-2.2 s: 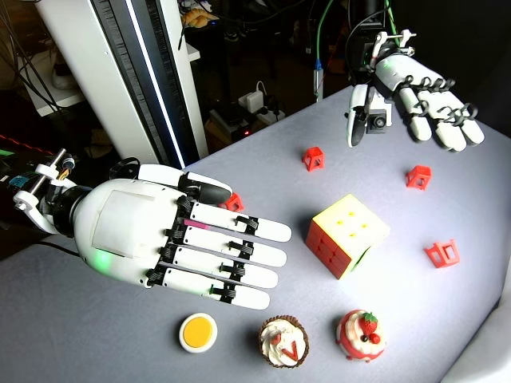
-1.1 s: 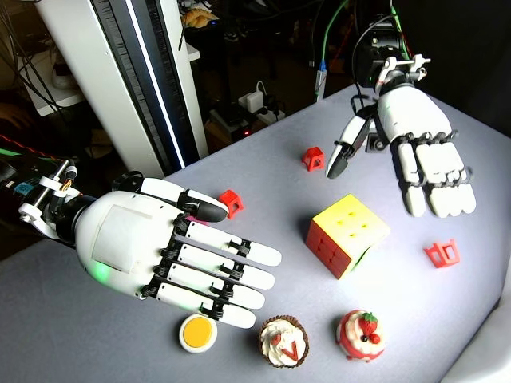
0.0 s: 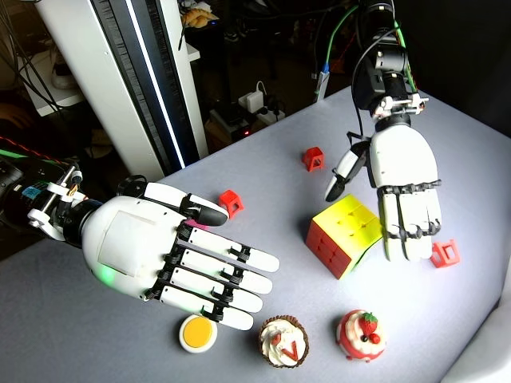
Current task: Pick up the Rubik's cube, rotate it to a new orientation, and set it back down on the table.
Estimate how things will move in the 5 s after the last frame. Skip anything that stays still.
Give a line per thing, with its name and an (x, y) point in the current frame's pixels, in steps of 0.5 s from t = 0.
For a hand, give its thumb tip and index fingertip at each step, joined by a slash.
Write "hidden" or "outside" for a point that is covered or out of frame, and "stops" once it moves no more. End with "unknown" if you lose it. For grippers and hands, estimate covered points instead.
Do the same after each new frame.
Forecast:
Rubik's cube: (347, 235) (347, 235) (347, 235) (347, 236) (346, 232) (347, 226) stops
right robot hand: (328, 200)/(394, 259) (330, 204)/(394, 263) (331, 208)/(393, 266) (335, 211)/(388, 262) (338, 204)/(382, 255) (341, 197)/(384, 249) (334, 194)/(373, 250) (336, 198)/(374, 256) (336, 202)/(376, 260) (336, 203)/(375, 262) (335, 204)/(372, 264)

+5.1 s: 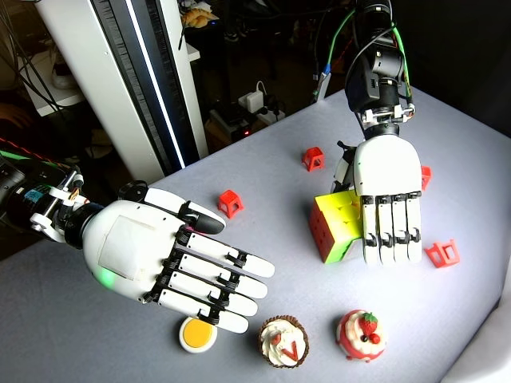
Rubik's cube: (347, 224) (349, 225) (350, 223) (353, 216) (358, 210) (358, 206) (356, 203) (355, 200) (353, 197) stops
left robot hand: (224, 226)/(274, 271) (224, 224)/(273, 270) (225, 222)/(274, 267) (225, 216)/(278, 254) (230, 210)/(285, 239) (249, 213)/(309, 230) (266, 212)/(329, 226) (277, 203)/(339, 222) (288, 194)/(348, 217) (292, 188)/(351, 213) (292, 180)/(350, 202)
right robot hand: (335, 204)/(371, 264) (339, 204)/(371, 261) (343, 202)/(370, 256) (346, 193)/(375, 247) (351, 184)/(387, 237) (349, 178)/(389, 230) (345, 175)/(385, 226) (342, 171)/(381, 221) (340, 167)/(377, 217) (339, 166)/(375, 215) (339, 166)/(374, 212)

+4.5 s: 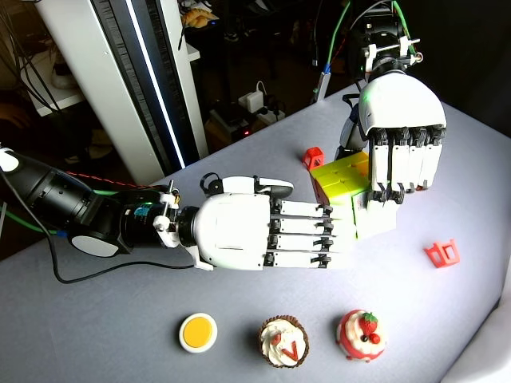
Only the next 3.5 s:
Rubik's cube: (353, 196) (352, 195) (356, 195) (370, 198) (398, 308) stops
red strawberry toy cake: (361, 336) (361, 336) (361, 336) (361, 336) (359, 356) stops
left robot hand: (292, 188)/(351, 213) (292, 180)/(350, 202) (287, 161)/(337, 177) (279, 149)/(326, 160) (275, 130)/(308, 138) (257, 134)/(309, 147) (250, 148)/(313, 159) (226, 164)/(276, 203)
right robot hand: (339, 166)/(375, 215) (339, 166)/(374, 212) (339, 168)/(378, 214) (339, 169)/(385, 212) (368, 184)/(373, 202) (372, 182)/(382, 198) (351, 175)/(406, 197) (323, 120)/(424, 144)

